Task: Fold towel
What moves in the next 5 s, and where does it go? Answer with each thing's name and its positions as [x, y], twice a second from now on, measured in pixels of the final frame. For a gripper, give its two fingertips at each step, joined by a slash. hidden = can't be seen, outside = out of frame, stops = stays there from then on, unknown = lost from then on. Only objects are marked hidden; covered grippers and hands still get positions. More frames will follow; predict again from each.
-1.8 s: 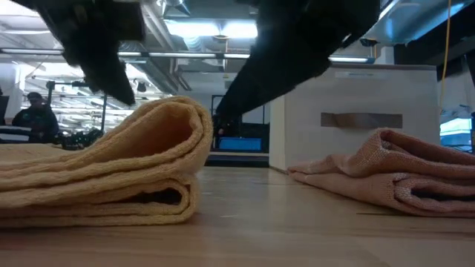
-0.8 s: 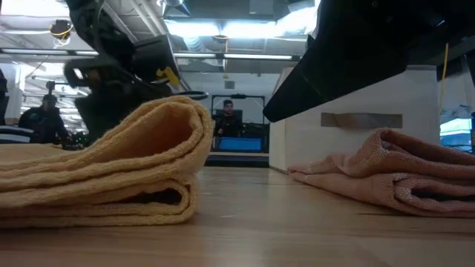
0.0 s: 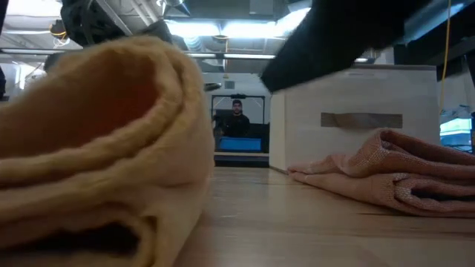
yellow towel: [100, 167] [100, 141] [105, 141] [114, 139] [123, 136] [123, 133] [125, 133] [122, 133] [128, 133] [131, 133] [215, 171]
robot's left gripper: [111, 182]/[109, 181] [126, 146]/[125, 146] [131, 110]/[130, 109] [135, 106]/[133, 105] [128, 105]/[126, 103] [130, 99]/[127, 97] [130, 98]/[127, 97] [129, 99]/[127, 98] [75, 110]/[49, 89] [74, 132]/[45, 115] [73, 110]/[68, 106]
robot's right gripper: [263, 89]/[268, 93] [235, 70]/[247, 84] [192, 68]/[207, 96] [186, 105]/[198, 120] [182, 89]/[195, 122] [184, 94]/[192, 122] [194, 93]/[193, 140] [184, 115]/[184, 121] [187, 125]/[187, 127] [187, 126]/[187, 129] [214, 104]/[214, 106]

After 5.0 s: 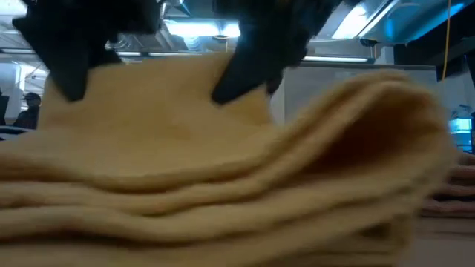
yellow towel: [215, 171] [237, 141] [349, 121] [397, 89] [392, 102] [386, 115] [383, 132] [380, 136] [379, 136] [379, 138] [338, 136]
pink towel: [399, 176] hidden hidden [399, 182] [399, 183] [399, 184] [399, 185] [399, 185] [399, 185] [399, 185] [367, 185]
robot's left gripper: [73, 110]/[68, 106] outside outside outside outside [321, 31]/[322, 27] [305, 107]/[306, 106] [298, 133]/[299, 133] [281, 116]/[281, 114] [224, 131]/[215, 127] [189, 156]/[176, 156]
robot's right gripper: [214, 104]/[214, 106] [293, 5]/[292, 8] outside outside outside [433, 32]/[432, 32] [399, 118]/[398, 117] [398, 129]/[395, 126] [426, 118]/[412, 114] [435, 118]/[417, 116] [402, 181]/[382, 177]

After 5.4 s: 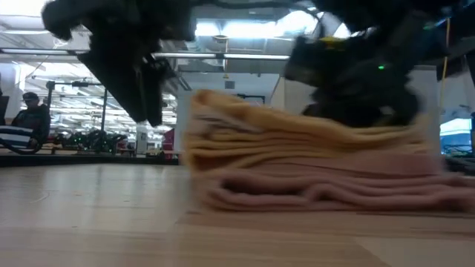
yellow towel: [297, 135] [198, 135] [196, 135] [196, 135] [196, 135] [196, 135] [196, 135] [196, 135] [196, 135] [192, 134] [185, 133]
pink towel: [334, 185] [221, 176] [217, 175] [217, 175] [217, 175] [217, 175] [217, 175] [217, 175] [217, 175] [211, 175] [199, 175]
dark grey towel: [447, 172] [447, 172] [447, 172] [447, 172] [429, 178] [416, 187] [416, 187] [416, 187] [416, 187] [414, 186] [411, 185]
robot's left gripper: [158, 127]/[143, 123] [131, 99]/[113, 97] [125, 95]/[105, 91] [133, 92]/[113, 88] [141, 89]/[122, 83] [143, 90]/[125, 85] [143, 90]/[125, 85] [158, 80]/[142, 72] [265, 71]/[271, 47] [320, 154]/[336, 142] [336, 174]/[350, 156]
robot's right gripper: [300, 191]/[294, 186] [211, 167]/[214, 163] [335, 90]/[326, 96] outside outside [434, 113]/[404, 132] [392, 156]/[380, 159] [420, 188]/[406, 194] [412, 185]/[397, 191] [400, 184]/[386, 189] [395, 182]/[381, 187]

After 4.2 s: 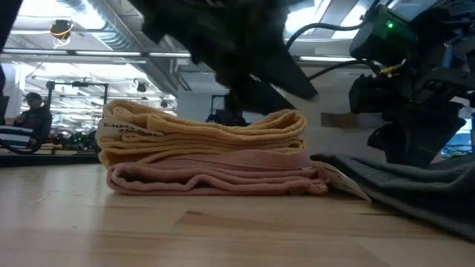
yellow towel: [196, 135] [189, 134] [183, 133] [179, 132] stops
pink towel: [217, 175] [206, 175] [195, 176] [188, 176] stops
dark grey towel: [416, 187] [413, 186] [410, 185] [408, 185] [409, 187] [409, 182] [405, 147] [386, 101] [286, 100] [206, 81] [183, 67]
robot's left gripper: [296, 110]/[307, 90] [323, 171]/[340, 161] [335, 178]/[348, 159] [340, 175]/[345, 168] [341, 177]/[341, 176] [340, 176]/[341, 176] [372, 104]/[373, 103] outside outside outside outside
robot's right gripper: [406, 185]/[391, 191] [397, 182]/[383, 188] [390, 179]/[376, 184] [387, 182]/[371, 186] [420, 179]/[399, 181] [427, 192]/[422, 193] [438, 116]/[434, 117] outside outside outside outside

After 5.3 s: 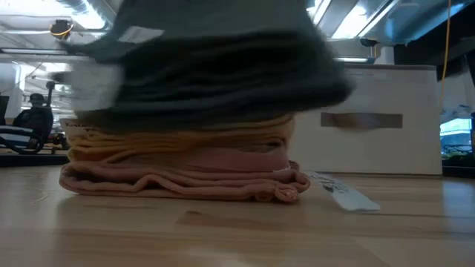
dark grey towel: [212, 67] [204, 81] [197, 95] [198, 102] [200, 104] [202, 113] [204, 121] [207, 119] [210, 115] stops
robot's left gripper: outside [172, 14]/[172, 13] [185, 75]/[184, 75] [192, 102]/[192, 103] [195, 97]/[196, 99] [177, 99]/[175, 95] [137, 149]/[127, 142] [147, 112]/[137, 96] [200, 35]/[194, 22] [167, 14]/[166, 13] [149, 26]/[149, 26]
robot's right gripper: outside [245, 14]/[246, 15] [248, 85]/[249, 85] [252, 98]/[253, 98] [254, 101]/[259, 98] [225, 95]/[230, 97] [233, 147]/[233, 146] [239, 112]/[239, 114] [270, 27]/[265, 41] [344, 2]/[334, 22] [382, 21]/[382, 22]

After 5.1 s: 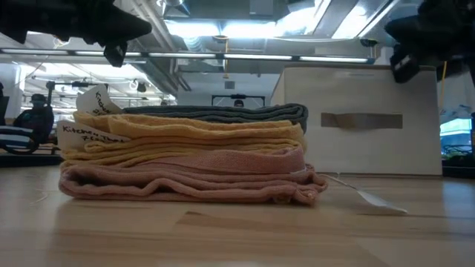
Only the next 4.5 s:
robot's left gripper: [149, 26]/[149, 26] [146, 25]/[145, 25] [133, 41]/[133, 41] [127, 44]/[127, 44] [125, 52]/[125, 51] [125, 65]/[125, 65] [123, 78]/[123, 78] stops
robot's right gripper: [388, 23]/[386, 26] [381, 53]/[379, 55] [386, 47]/[384, 50] [387, 53]/[385, 55] [396, 50]/[393, 52] stops

